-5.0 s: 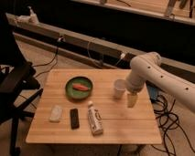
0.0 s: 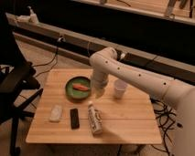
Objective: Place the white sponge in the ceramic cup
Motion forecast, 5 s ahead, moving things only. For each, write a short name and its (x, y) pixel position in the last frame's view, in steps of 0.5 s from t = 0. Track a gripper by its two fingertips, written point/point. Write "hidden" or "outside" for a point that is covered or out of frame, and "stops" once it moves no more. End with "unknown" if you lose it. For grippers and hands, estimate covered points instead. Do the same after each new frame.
robot's right gripper: (100, 100)/(93, 92) (90, 105)/(83, 96) (87, 106)/(78, 95) (84, 107)/(69, 93) (72, 104)/(56, 91) (68, 103)/(58, 96) (62, 104)/(52, 97) (67, 108)/(50, 97) (66, 114)/(50, 102) (58, 113)/(46, 105) (59, 114)/(50, 108)

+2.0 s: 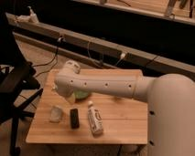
white sponge: (56, 114) (56, 114) (56, 114) (56, 114) (56, 114) (56, 114) (56, 114) (57, 111) (58, 108) (59, 106) (60, 103)
robot's right gripper: (72, 104)/(56, 91) (68, 103)/(58, 96) (62, 104)/(52, 97) (67, 108)/(50, 97) (66, 114)/(50, 102) (58, 113)/(46, 105) (59, 114)/(50, 108) (64, 115)/(48, 104) (65, 116)/(49, 106) (62, 115)/(52, 109) (62, 115)/(53, 110)

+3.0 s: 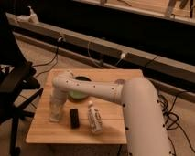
white sponge: (56, 114) (57, 111) (58, 108) (59, 106) (60, 103) (61, 100) (62, 98) (62, 95) (63, 92) (64, 90) (65, 87)
robot's right gripper: (59, 114)/(50, 108) (64, 115)/(48, 104) (65, 116)/(49, 106) (62, 115)/(52, 109) (62, 115)/(53, 110) (60, 114)/(52, 108) (60, 114)/(52, 108) (59, 107)/(53, 103) (59, 97)/(58, 97) (66, 85)/(65, 84) (72, 88)/(66, 82)

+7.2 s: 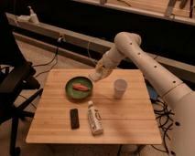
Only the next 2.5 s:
white sponge: (96, 76) (99, 76) (105, 75) (113, 74) (118, 76) (120, 86)
robot's right gripper: (102, 78)/(98, 71) (103, 75)/(101, 72) (110, 74)/(109, 72) (121, 80)/(117, 66) (125, 82)/(120, 67) (120, 79)/(118, 72)

